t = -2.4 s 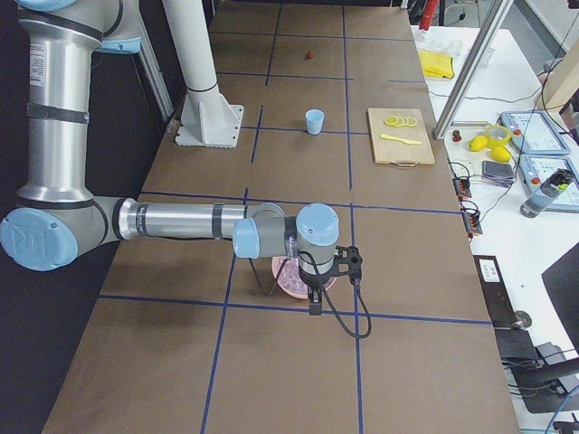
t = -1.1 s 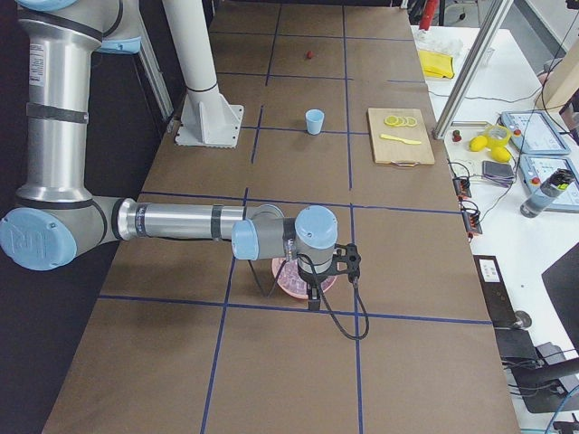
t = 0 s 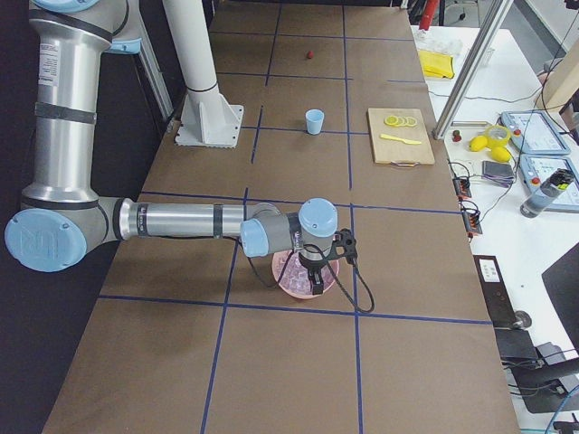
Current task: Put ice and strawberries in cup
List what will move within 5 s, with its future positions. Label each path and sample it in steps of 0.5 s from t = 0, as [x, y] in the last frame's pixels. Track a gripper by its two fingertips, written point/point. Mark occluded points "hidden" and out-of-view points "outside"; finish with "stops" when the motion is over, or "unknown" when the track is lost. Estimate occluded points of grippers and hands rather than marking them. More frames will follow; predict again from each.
clear ice cube: [307, 286] [307, 286] [307, 286] [307, 286] [307, 286] [307, 286] [304, 276] [301, 261] [306, 206] [312, 150] [314, 116]
left gripper: [318, 293]/[316, 288] [313, 292]/[315, 287] [309, 291]/[313, 287] [305, 289]/[312, 287] [305, 289]/[312, 286] [304, 288]/[311, 286] [302, 277]/[308, 275] [298, 260]/[303, 258] [304, 206]/[309, 205] [310, 150]/[315, 150] [312, 116]/[317, 116]

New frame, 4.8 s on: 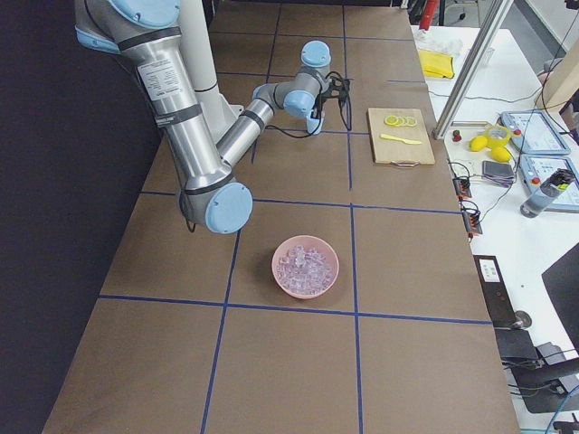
left gripper: [314, 118]/[318, 118] [310, 114]/[314, 114] [306, 112]/[311, 112] [305, 120]/[311, 121] [308, 141]/[313, 141] [310, 161]/[315, 161] [308, 192]/[313, 192] [299, 243]/[305, 243] [296, 264]/[302, 264] [296, 271]/[302, 271] [296, 273]/[303, 273]

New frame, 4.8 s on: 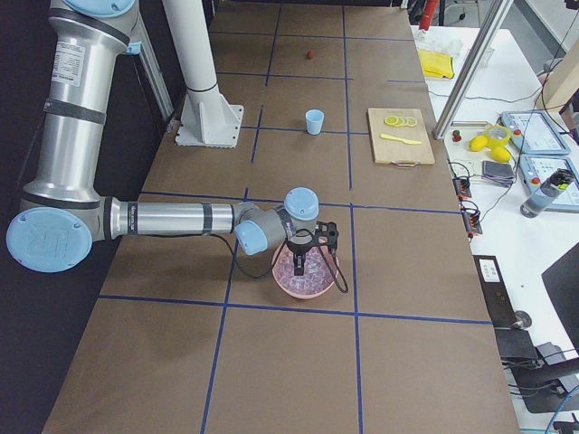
clear ice cube: [301, 269] [301, 269] [301, 269] [305, 240] [309, 203] [314, 165] [311, 127] hidden hidden hidden hidden
left gripper: [296, 275]/[302, 275] [297, 271]/[303, 271] [298, 268]/[305, 268] [302, 239]/[308, 239] [307, 202]/[313, 202] [311, 165]/[317, 165] [308, 127]/[314, 127] [304, 110]/[311, 111] [305, 112]/[311, 113] [309, 121]/[315, 122] [313, 137]/[319, 138]

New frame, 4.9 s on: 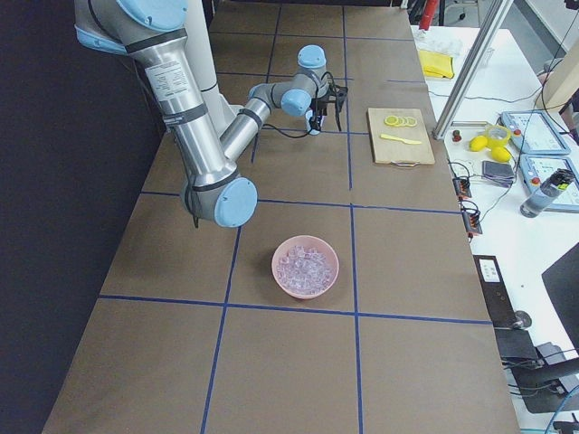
clear ice cube: [310, 278] [310, 278] [310, 278] [310, 278] [310, 278] [310, 278] [310, 278] [310, 278] [310, 278] [311, 271] [312, 265]
left gripper: [313, 129]/[319, 130] [312, 183]/[318, 183] [312, 231]/[318, 230] [313, 275]/[319, 274] [312, 281]/[318, 281] [311, 280]/[318, 280] [311, 279]/[317, 279] [309, 279]/[315, 279] [308, 278]/[314, 278] [308, 271]/[315, 271] [309, 265]/[316, 265]

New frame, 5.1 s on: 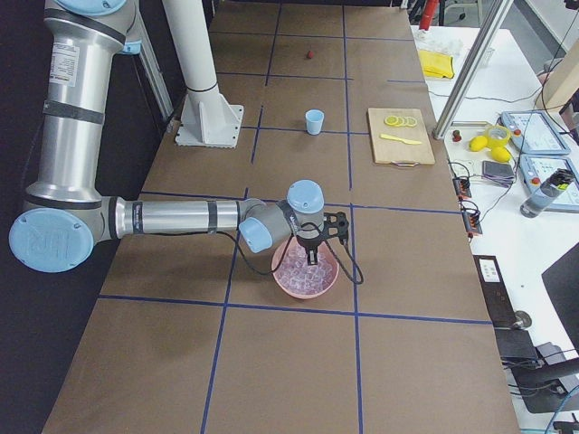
clear ice cube: [312, 264] [318, 221] [319, 177] [309, 131] hidden hidden hidden hidden hidden hidden hidden
left gripper: [309, 264]/[316, 264] [315, 221]/[321, 221] [315, 177]/[322, 177] [305, 131]/[312, 132] [301, 113]/[309, 115] [301, 112]/[309, 114] [301, 111]/[309, 114] [301, 113]/[308, 115] [300, 115]/[307, 117] [298, 134]/[305, 135] [299, 150]/[305, 151]
right gripper: outside outside outside outside outside outside outside outside [322, 10]/[322, 6] [321, 27]/[321, 23] [318, 40]/[318, 35]

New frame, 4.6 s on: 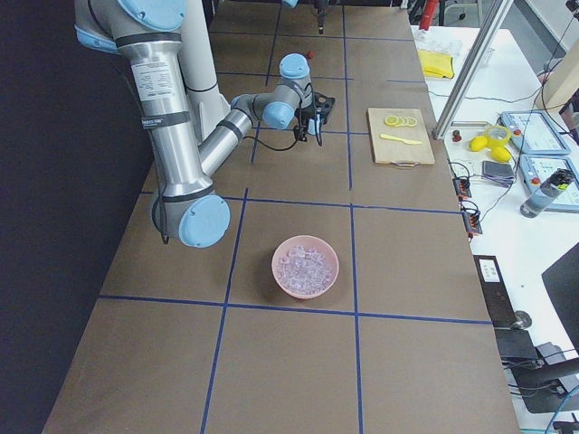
red strawberry: [309, 55] [309, 55] [309, 55] [309, 55] [309, 56] [308, 68] [308, 80] [307, 92] [311, 99] [315, 106] hidden
left gripper: [298, 140]/[304, 141] [299, 154]/[305, 155] [300, 168]/[307, 169] [301, 180]/[308, 180] [301, 180]/[308, 180] [303, 186]/[309, 186] [304, 192]/[310, 192] [305, 198]/[311, 198] [305, 198]/[311, 198] [304, 199]/[310, 199] [307, 206]/[313, 206]
right gripper: [321, 33]/[321, 29] [317, 42]/[317, 38] [313, 51]/[313, 46] [309, 58]/[309, 53] [309, 58]/[309, 54] [308, 69]/[308, 66] [308, 81]/[308, 78] [307, 93]/[307, 90] [311, 100]/[310, 97] [315, 108]/[314, 105] [317, 98]/[315, 94]

